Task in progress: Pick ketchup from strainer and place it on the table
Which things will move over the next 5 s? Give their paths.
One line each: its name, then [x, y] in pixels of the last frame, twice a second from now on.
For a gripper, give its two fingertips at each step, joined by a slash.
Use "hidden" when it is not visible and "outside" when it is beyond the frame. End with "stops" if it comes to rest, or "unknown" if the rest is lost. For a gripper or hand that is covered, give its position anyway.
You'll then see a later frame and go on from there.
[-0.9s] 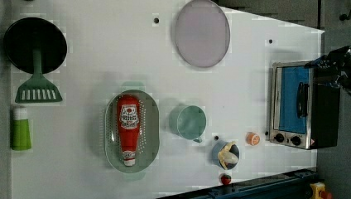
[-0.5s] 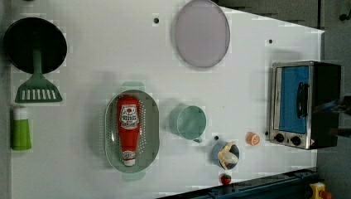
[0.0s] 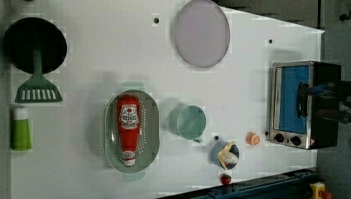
red ketchup bottle: [128, 126] [128, 126] [128, 126] [128, 126] [129, 126] [129, 125] [134, 130] [149, 134] [190, 116] [247, 85] [286, 79]
black robot gripper: [304, 91]/[318, 113] [212, 116]/[220, 124] [144, 134]/[151, 140] [126, 134]/[134, 137] [122, 130]/[131, 132] [120, 128]/[132, 129] [123, 132]/[136, 133] [136, 134]/[149, 136] [176, 117]/[189, 118] [233, 86]/[246, 85] [274, 78]/[287, 77]

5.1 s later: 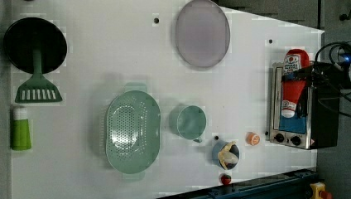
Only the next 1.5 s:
red ketchup bottle: [294, 80] [272, 90] [243, 98] [226, 104]
black robot gripper: [282, 78]/[295, 78] [262, 89]/[273, 90] [233, 97]/[244, 99] [222, 99]/[236, 104]

